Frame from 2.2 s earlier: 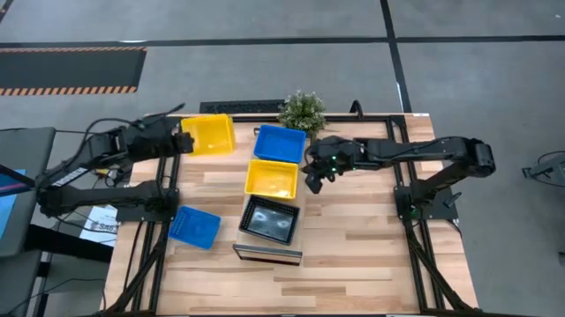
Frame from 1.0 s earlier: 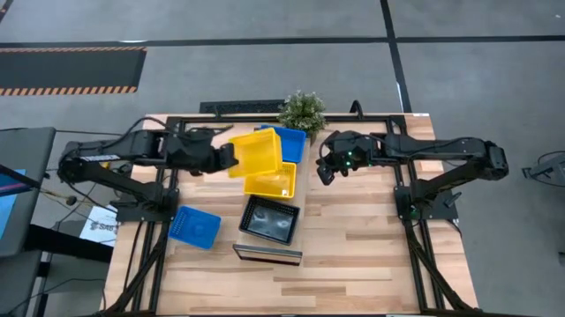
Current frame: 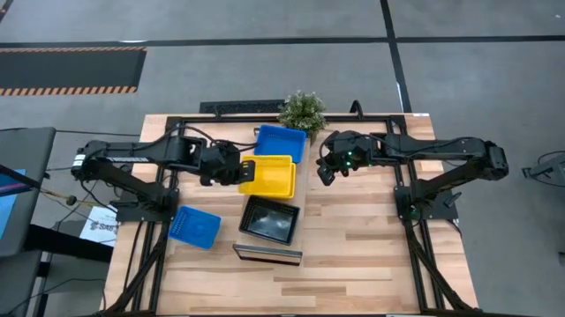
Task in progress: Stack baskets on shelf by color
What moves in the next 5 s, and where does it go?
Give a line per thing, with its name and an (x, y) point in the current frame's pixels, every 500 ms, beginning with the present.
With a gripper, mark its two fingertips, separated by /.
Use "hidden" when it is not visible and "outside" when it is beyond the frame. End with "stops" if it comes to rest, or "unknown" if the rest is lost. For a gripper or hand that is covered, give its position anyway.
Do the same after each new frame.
blue plastic basket: (194, 227) (194, 227) (194, 227) (194, 227) (194, 227) (194, 227) (194, 227) (200, 226) (198, 226) (202, 217) (207, 206)
black plastic basket: (269, 220) (269, 220) (269, 220) (269, 220) (271, 220) (277, 221) (281, 222) stops
robot's left gripper: (247, 179)/(247, 179) (245, 176)/(248, 176) (246, 166)/(251, 166) (204, 180)/(208, 182) (188, 195)/(196, 208) (195, 206)/(197, 220) (195, 204)/(195, 218) (195, 211)/(195, 212) (192, 212)/(192, 212) (187, 204)/(187, 204) (194, 192)/(194, 192)
robot's right gripper: (318, 162)/(318, 162) (318, 162)/(318, 162) (319, 163)/(319, 162) (319, 163)/(319, 162) (319, 163)/(319, 162) (319, 163)/(319, 163) (319, 163)/(319, 163) (319, 164)/(319, 164) (331, 199)/(331, 199) (314, 214)/(314, 213) (309, 212)/(309, 212)

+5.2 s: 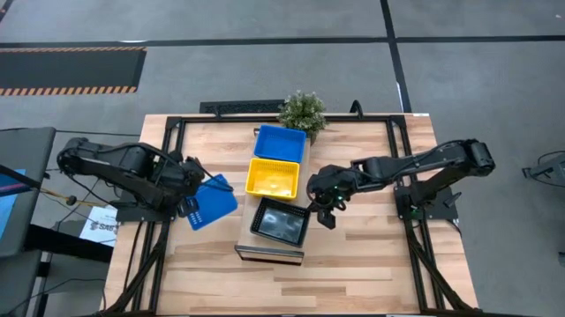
blue plastic basket: (209, 202) (212, 193) (214, 184) (223, 173) (241, 159) (260, 144) (272, 137) (276, 140) (280, 144) stops
robot's left gripper: (195, 189)/(195, 189) (198, 180)/(198, 180) (200, 170)/(200, 170) (212, 157)/(212, 157) (242, 117)/(242, 117) (264, 108)/(264, 108) (266, 119)/(266, 119) (267, 119)/(267, 120) (272, 108)/(272, 116) (254, 88)/(256, 97) (213, 91)/(213, 100)
robot's right gripper: (308, 210)/(308, 209) (318, 217)/(318, 216) (308, 211)/(308, 210) (311, 215)/(311, 215) (313, 213)/(314, 212) (315, 209)/(315, 209) (315, 208)/(315, 207) (315, 208)/(315, 207) (314, 206)/(315, 206) (318, 173)/(318, 173) (355, 125)/(355, 125)

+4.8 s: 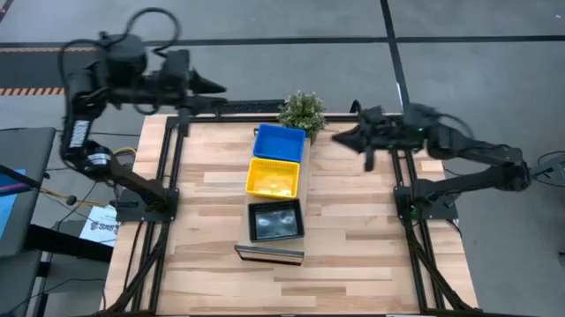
robot's left gripper: (227, 91)/(228, 100) (212, 102)/(212, 111) (219, 140)/(218, 147) (215, 159)/(215, 165) (213, 166)/(213, 171) (220, 173)/(220, 178) stops
robot's right gripper: (334, 138)/(334, 138) (366, 127)/(366, 126) (377, 146)/(377, 145) (368, 156)/(367, 156) (358, 173)/(358, 172) (357, 174)/(356, 173) (354, 176)/(354, 175) stops

